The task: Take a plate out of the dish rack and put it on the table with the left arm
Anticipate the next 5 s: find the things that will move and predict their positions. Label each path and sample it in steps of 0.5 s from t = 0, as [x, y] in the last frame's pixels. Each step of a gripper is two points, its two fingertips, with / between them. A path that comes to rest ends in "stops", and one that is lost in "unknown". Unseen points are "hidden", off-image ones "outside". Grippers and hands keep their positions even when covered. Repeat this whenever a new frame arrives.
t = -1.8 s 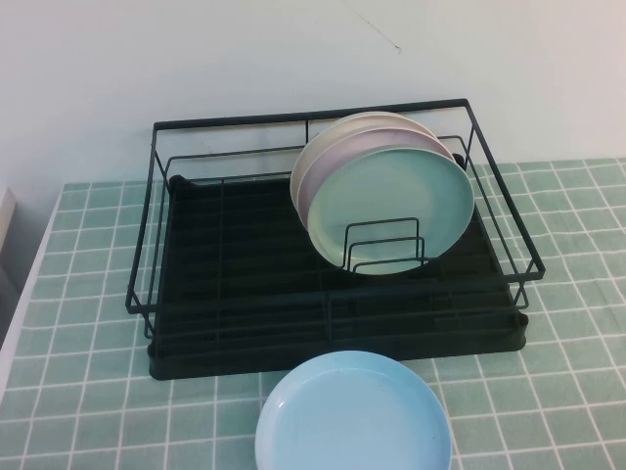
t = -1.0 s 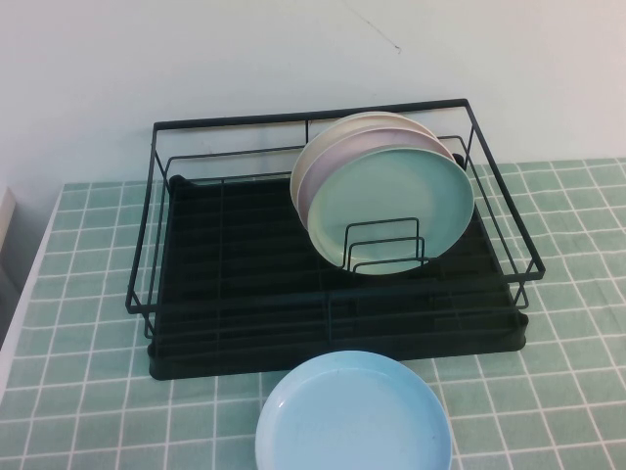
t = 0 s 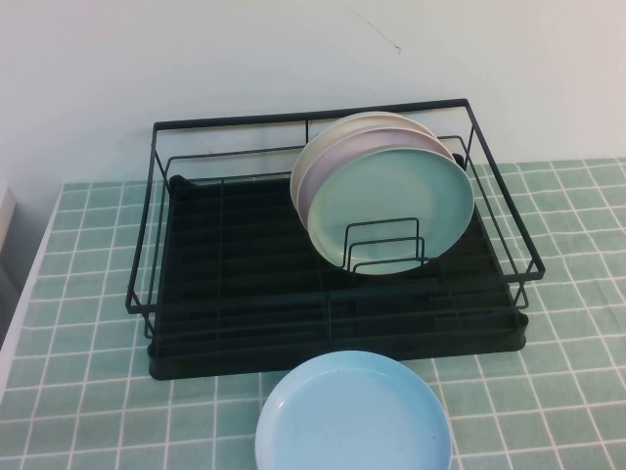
pale green plate: [391, 211] [391, 211] [391, 211] [391, 211] [391, 211] [391, 211] [391, 211] [392, 212] [392, 212] [405, 125] [390, 14]
robot's left gripper: outside outside outside outside [86, 280]/[86, 280] [172, 161]/[209, 171] [277, 129]/[314, 161] [317, 123]/[354, 149] [330, 140]/[363, 158] [329, 123]/[333, 125] outside

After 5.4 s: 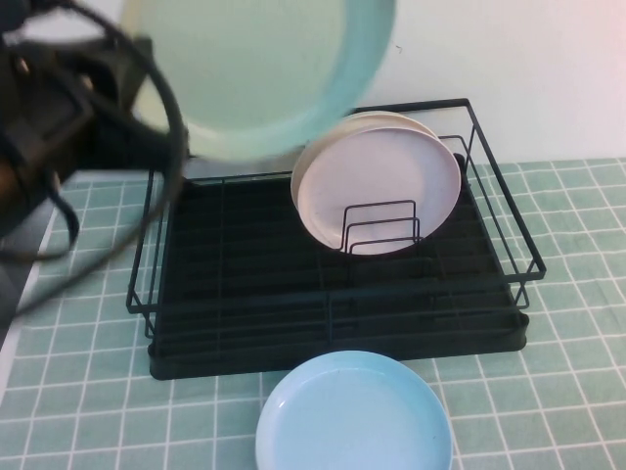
pale green plate: [258, 37] [280, 208] [302, 378] [340, 419] [351, 437] stops
robot's left gripper: [137, 21]/[143, 22] [322, 261]/[325, 264] [217, 363]/[221, 364] [265, 373]/[268, 372] [241, 361]/[279, 361] [120, 341]/[130, 344] outside outside outside outside [4, 419]/[4, 419]

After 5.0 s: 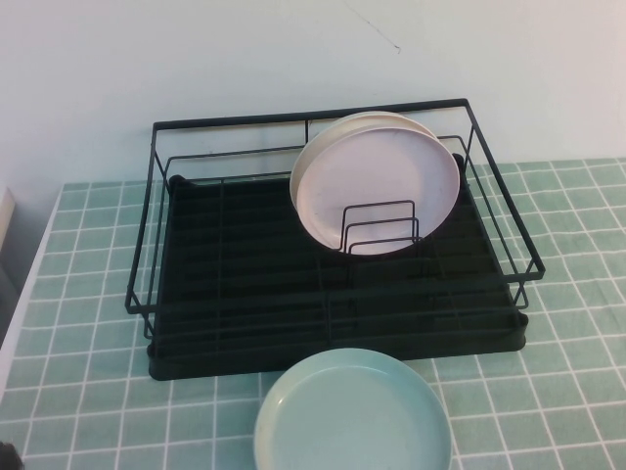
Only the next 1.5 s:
robot's left gripper: [4, 419]/[4, 419] [1, 458]/[1, 458] outside outside

